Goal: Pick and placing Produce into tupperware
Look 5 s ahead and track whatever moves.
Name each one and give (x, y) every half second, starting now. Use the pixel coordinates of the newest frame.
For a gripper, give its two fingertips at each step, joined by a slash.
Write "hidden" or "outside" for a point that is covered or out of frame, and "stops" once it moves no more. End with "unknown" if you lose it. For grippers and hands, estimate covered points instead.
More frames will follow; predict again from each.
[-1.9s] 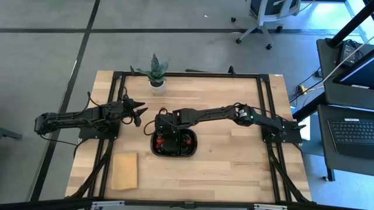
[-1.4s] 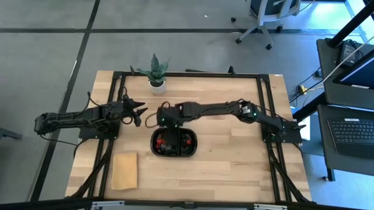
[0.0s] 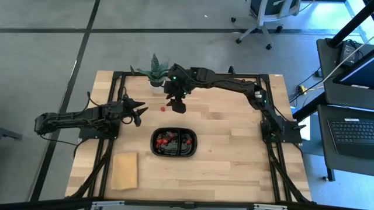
robot's left gripper: (145, 103)/(148, 108) (145, 103)/(148, 108) (146, 102)/(148, 106) (146, 101)/(149, 105) (146, 101)/(149, 105) (150, 97)/(152, 102) (161, 93)/(163, 98) (168, 94)/(169, 99) (167, 92)/(170, 100) (168, 97)/(170, 105) (166, 102)/(165, 111)
robot's right gripper: (167, 106)/(167, 100) (165, 108)/(165, 102) (196, 106)/(196, 100) (221, 102)/(222, 97) (231, 98)/(232, 93) (232, 95)/(234, 90) stops

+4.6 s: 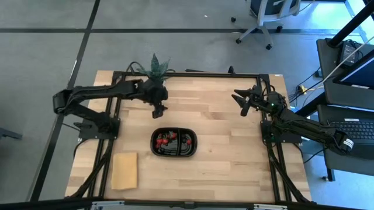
robot's left gripper: (167, 100)/(168, 108) (165, 103)/(164, 111) (164, 105)/(163, 112) (164, 106)/(163, 113) (162, 109)/(161, 113) (164, 109)/(163, 112) (176, 108)/(176, 111) (184, 116)/(182, 119) (185, 132)/(183, 135) (185, 140)/(182, 141) (186, 139)/(183, 141)

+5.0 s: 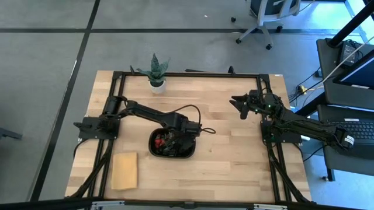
robot's left gripper: (186, 139)/(183, 141) (192, 127)/(186, 132) (197, 100)/(195, 106) (183, 64)/(185, 71) (158, 70)/(163, 76) (148, 81)/(152, 87) (142, 83)/(147, 88) (137, 86)/(142, 91) (133, 88)/(138, 93) stops
robot's right gripper: (230, 101)/(232, 97) (230, 101)/(232, 97) (230, 101)/(232, 97) (231, 96)/(234, 92) (234, 91)/(237, 87) (239, 84)/(243, 80) (239, 84)/(243, 80) (239, 84)/(243, 81) (239, 84)/(243, 81) (238, 85)/(242, 81) (244, 83)/(248, 79)

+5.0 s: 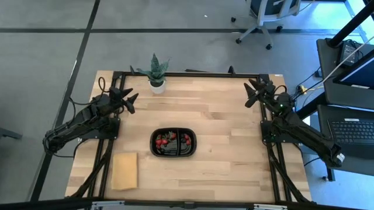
robot's left gripper: (133, 89)/(138, 94) (133, 89)/(138, 94) (133, 90)/(138, 94) (139, 92)/(143, 98) (143, 94)/(146, 100) stops
robot's right gripper: (244, 83)/(248, 79) (246, 87)/(250, 83) (245, 89)/(249, 86) (245, 88)/(248, 85) (244, 89)/(248, 86) stops

